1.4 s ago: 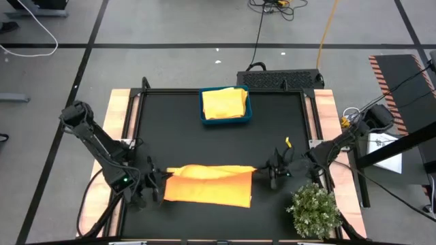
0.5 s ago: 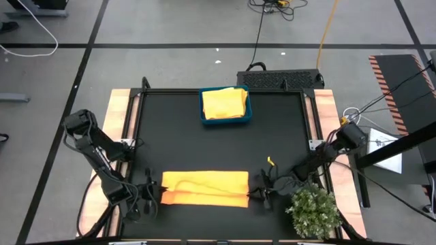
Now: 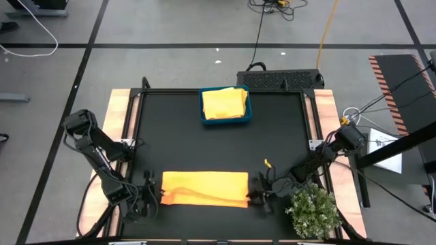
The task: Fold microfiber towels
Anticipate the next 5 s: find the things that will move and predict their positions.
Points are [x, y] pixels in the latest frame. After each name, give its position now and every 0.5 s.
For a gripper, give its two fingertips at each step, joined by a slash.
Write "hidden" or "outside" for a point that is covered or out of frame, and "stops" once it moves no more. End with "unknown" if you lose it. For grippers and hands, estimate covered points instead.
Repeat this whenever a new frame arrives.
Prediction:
left gripper: [165, 191]/[164, 195] [171, 191]/[171, 196] [177, 192]/[178, 197] [184, 194]/[185, 199] [192, 198]/[192, 202] [198, 199]/[199, 203] [203, 196]/[204, 200] [209, 188]/[209, 193] [216, 180]/[215, 185] [222, 175]/[221, 179] [228, 170]/[227, 174]
right gripper: [246, 195]/[247, 202] [245, 189]/[246, 196] [244, 183]/[244, 190] [243, 179]/[243, 185] [242, 177]/[244, 181] [242, 176]/[244, 178] [241, 177]/[243, 179] [243, 172]/[243, 177] [243, 168]/[242, 175] [240, 169]/[240, 173] [237, 169]/[238, 172]

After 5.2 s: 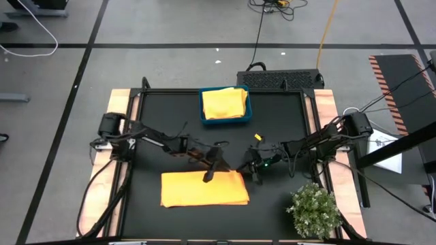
orange microfiber towel: [204, 189] [204, 189] [204, 189] [204, 189] [204, 188] [202, 186] [203, 185] [203, 183] [202, 181] [202, 175] [202, 173]
left gripper: [230, 167]/[229, 171] [233, 169]/[232, 175] [237, 171]/[235, 178] [238, 173]/[237, 180] [235, 171]/[235, 177] [232, 167]/[231, 171] [232, 165]/[232, 169] [233, 163]/[233, 167] [230, 159]/[230, 162] [227, 156]/[227, 157] [225, 154]/[225, 156]
right gripper: [236, 169]/[237, 171] [236, 170]/[237, 172] [236, 170]/[237, 172] [235, 170]/[236, 173] [237, 172]/[238, 178] [241, 174]/[241, 184] [244, 174]/[242, 184] [246, 174]/[243, 184] [247, 174]/[243, 183] [247, 161]/[247, 164] [248, 157]/[243, 169]

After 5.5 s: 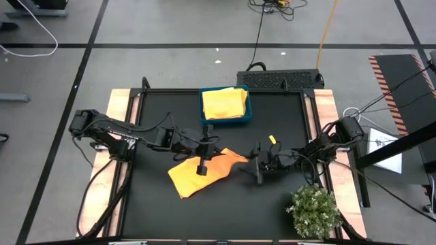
orange microfiber towel: [203, 172] [203, 171] [214, 169] [212, 177] [210, 186] [208, 175] [209, 169] [207, 170] [206, 172] [206, 175] [206, 176]
left gripper: [225, 153]/[225, 154] [223, 152]/[223, 154] [216, 154]/[216, 157] [204, 165]/[204, 168] [193, 176]/[193, 179] [196, 155]/[196, 158] [202, 142]/[202, 145] [204, 141]/[203, 144] [204, 147]/[203, 150] [202, 159]/[200, 163] [201, 170]/[199, 174]
right gripper: [245, 157]/[239, 169] [245, 161]/[238, 163] [245, 161]/[245, 163] [243, 168]/[242, 170] [241, 175]/[240, 178] [235, 152]/[235, 155] [235, 145]/[235, 148] [232, 151]/[232, 157] [229, 155]/[230, 162] [229, 159]/[230, 166] [228, 162]/[230, 169]

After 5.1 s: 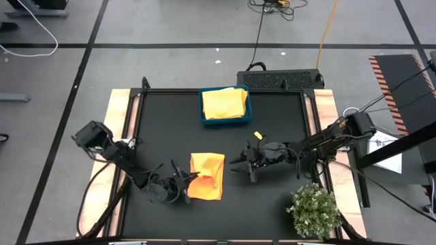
orange microfiber towel: [206, 176] [206, 174] [206, 170] [208, 169] [208, 169] [208, 169] [208, 166] [206, 170] stops
left gripper: [200, 172]/[198, 176] [211, 153]/[210, 157] [213, 139]/[211, 142] [207, 134]/[204, 147] [204, 176]/[202, 185] [194, 191]/[193, 200] [190, 184]/[191, 194] [179, 181]/[182, 192] [170, 181]/[173, 191] [181, 187]/[182, 196] [183, 190]/[184, 199]
right gripper: [228, 163]/[230, 170] [221, 164]/[222, 172] [222, 157]/[223, 167] [223, 158]/[223, 167] [226, 163]/[225, 170] [222, 157]/[224, 169] [220, 154]/[224, 166] [221, 157]/[229, 168] [225, 163]/[237, 173] stops

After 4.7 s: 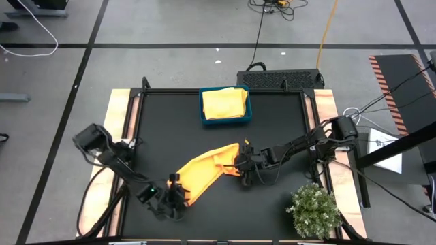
orange microfiber towel: [204, 172] [205, 170] [206, 169] [206, 168] [206, 167] [206, 167] [206, 166] [211, 166] [216, 166] [220, 165] [221, 165]
left gripper: [190, 191]/[190, 200] [179, 189]/[181, 198] [171, 189]/[173, 197] [176, 189]/[175, 197] [180, 190]/[177, 197] [180, 191]/[177, 197] [180, 191]/[177, 197] [180, 191]/[177, 197] [180, 191]/[178, 197] [181, 191]/[178, 197] [188, 179]/[187, 186]
right gripper: [223, 165]/[236, 173] [225, 164]/[241, 171] [228, 162]/[243, 170] [234, 161]/[241, 171] [240, 159]/[238, 171] [244, 157]/[242, 167] [246, 155]/[244, 166] [250, 152]/[248, 164] [255, 149]/[253, 162] [260, 146]/[257, 160] [256, 145]/[256, 158]

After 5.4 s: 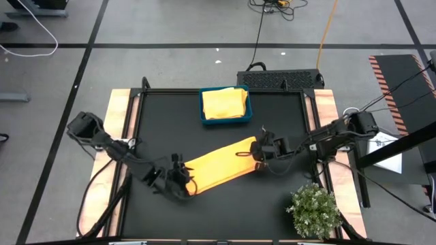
orange microfiber towel: [221, 165] [224, 164] [227, 163] [230, 162] [231, 162] [233, 161] [234, 161] [233, 164] [233, 167] stops
left gripper: [194, 169]/[194, 177] [201, 161]/[199, 169] [207, 153]/[203, 162] [213, 144]/[208, 154] [213, 148]/[205, 161] [212, 151]/[203, 167] [211, 154]/[200, 173] [210, 164]/[203, 178] [208, 173]/[205, 183] [207, 179]/[205, 187] [206, 182]/[203, 190]
right gripper: [253, 144]/[255, 157] [257, 146]/[259, 157] [261, 148]/[263, 157] [265, 150]/[267, 158] [267, 150]/[268, 158] [269, 151]/[269, 158] [270, 151]/[270, 158] [268, 148]/[268, 154] [266, 144]/[266, 149] [260, 148]/[259, 155] [256, 150]/[254, 157]

